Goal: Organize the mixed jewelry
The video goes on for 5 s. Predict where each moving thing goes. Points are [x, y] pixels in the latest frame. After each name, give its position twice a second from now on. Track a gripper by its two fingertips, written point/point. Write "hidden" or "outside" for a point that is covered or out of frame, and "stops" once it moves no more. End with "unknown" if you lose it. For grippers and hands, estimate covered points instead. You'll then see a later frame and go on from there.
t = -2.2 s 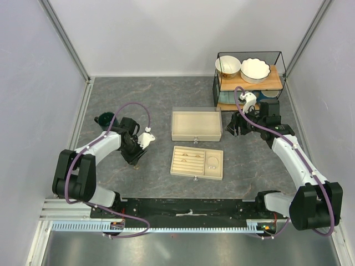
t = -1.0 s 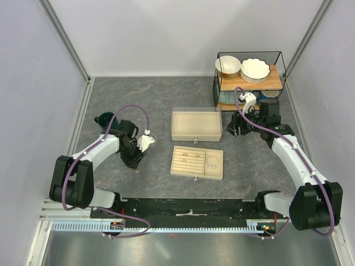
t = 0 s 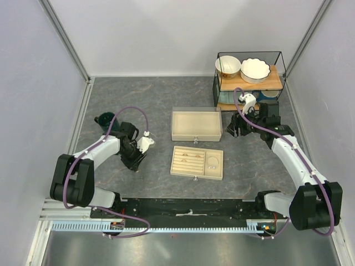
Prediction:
robot's left gripper: [134, 167]/[136, 170] [134, 167]/[136, 169] [135, 166]/[137, 168] [136, 163]/[139, 165] [136, 164]/[138, 167] [136, 164]/[138, 167] [136, 164]/[138, 167] [135, 164]/[138, 167] [134, 165]/[136, 167] [136, 166]/[136, 166] [145, 136]/[145, 136]
robot's right gripper: [225, 129]/[234, 125] [225, 129]/[234, 125] [226, 129]/[234, 125] [226, 129]/[234, 125] [226, 129]/[234, 125] [226, 129]/[234, 125] [226, 129]/[234, 125] [226, 130]/[234, 125] [226, 130]/[234, 125] [226, 130]/[234, 126] [209, 126]/[216, 119]

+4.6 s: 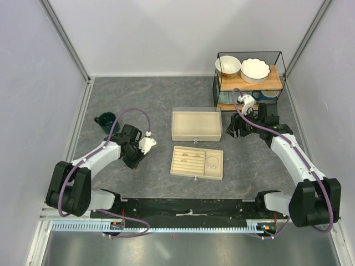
small gold ring: [136, 168] hidden [168, 122] [168, 121] [168, 121] [168, 120] [171, 121] [176, 126] [178, 134] [178, 137] [177, 137]
robot's left gripper: [136, 166]/[136, 166] [150, 126]/[150, 126] [167, 121]/[167, 121] [167, 119]/[167, 119] [167, 119]/[167, 119] [167, 119]/[167, 119] [165, 118]/[167, 119] [170, 122]/[174, 130] [174, 131]/[175, 139] [176, 133]/[176, 142] [177, 135]/[177, 138]
robot's right gripper: [225, 131]/[233, 126] [198, 127]/[204, 119] [172, 122]/[177, 115] [169, 123]/[173, 118] [169, 121]/[171, 119] [168, 121]/[168, 120] [169, 120]/[169, 120] [177, 125]/[177, 125] [181, 133]/[181, 133] [178, 136]/[178, 136] [178, 137]/[178, 137]

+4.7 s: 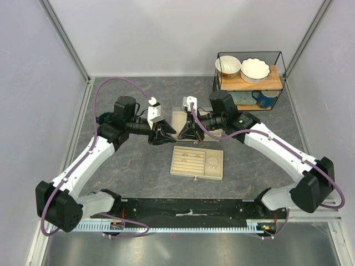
small gold ring: [177, 137] [177, 137] [178, 137] [178, 137] [182, 143] hidden hidden hidden hidden hidden hidden
robot's left gripper: [177, 133]/[177, 140] [177, 136]/[177, 138] [177, 137]/[177, 137] [177, 137]/[177, 137] [181, 139]/[181, 139] [187, 155]/[187, 155] [193, 160]/[193, 160] [195, 160]/[195, 160] stops
robot's right gripper: [178, 137]/[178, 137] [178, 137]/[178, 137] [178, 137]/[178, 137] [179, 142]/[180, 136] [190, 135]/[192, 125] [219, 117]/[227, 110] [233, 114]/[242, 109] [235, 115]/[245, 111] stops

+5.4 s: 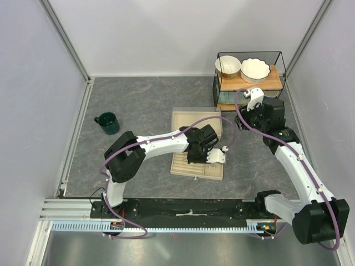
robot's left gripper: [196, 162]/[196, 162] [196, 162]/[196, 162] [196, 163]/[196, 163] [196, 162]/[196, 163] [198, 157]/[198, 160] [181, 139]/[182, 145] [165, 129]/[172, 139] [152, 120]/[162, 127] [142, 111]/[153, 116] stops
robot's right gripper: [234, 118]/[243, 114] [234, 119]/[243, 115] [234, 119]/[243, 115] [233, 119]/[242, 115] [233, 119]/[242, 115] [231, 133]/[244, 125] [221, 152]/[230, 140] [211, 176]/[212, 160] [206, 181]/[206, 168] stops

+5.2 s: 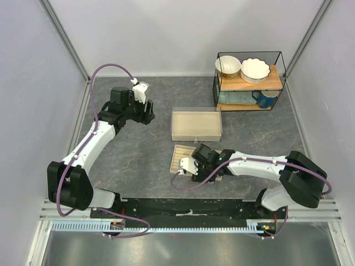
beige jewelry tray with ring slots: [197, 162] [196, 161] [197, 159] [196, 157] [194, 154] [196, 149] [196, 147] stops
robot's left gripper: [144, 111]/[154, 116] [146, 111]/[156, 116] [154, 98]/[162, 103] [161, 83]/[169, 88] [172, 84]/[179, 89] [181, 88]/[187, 94] [182, 89]/[189, 95] [185, 89]/[192, 95] stops
robot's right gripper: [205, 180]/[205, 170] [205, 174]/[205, 173] [209, 174]/[209, 174] [206, 172]/[206, 172] [205, 167]/[205, 167] [206, 163]/[206, 163] [206, 160]/[206, 160] stops

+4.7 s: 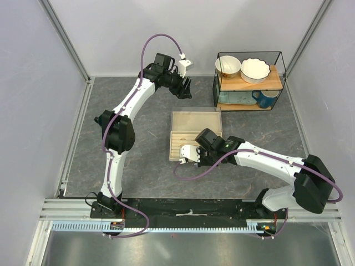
beige jewelry tray with ring slots: [196, 146] [196, 146] [196, 146] [196, 146] [196, 146] [196, 146] [196, 145] [196, 144] [196, 143] [195, 141] [195, 139]
robot's left gripper: [186, 91]/[192, 97] [186, 91]/[192, 97] [186, 91]/[192, 98] [186, 92]/[192, 98] [186, 92]/[192, 98] [186, 92]/[192, 98] [187, 93]/[192, 99] [189, 98]/[194, 104] [190, 103]/[195, 109] [192, 104]/[197, 111] [194, 106]/[198, 112]
robot's right gripper: [206, 160]/[206, 160] [206, 160]/[206, 160] [207, 160]/[207, 160] [207, 160]/[207, 160] [207, 160]/[207, 160] [207, 159]/[207, 159] [207, 158]/[207, 158] [207, 157]/[207, 157] [207, 155]/[207, 155] [206, 153]/[206, 153] [206, 151]/[206, 151]

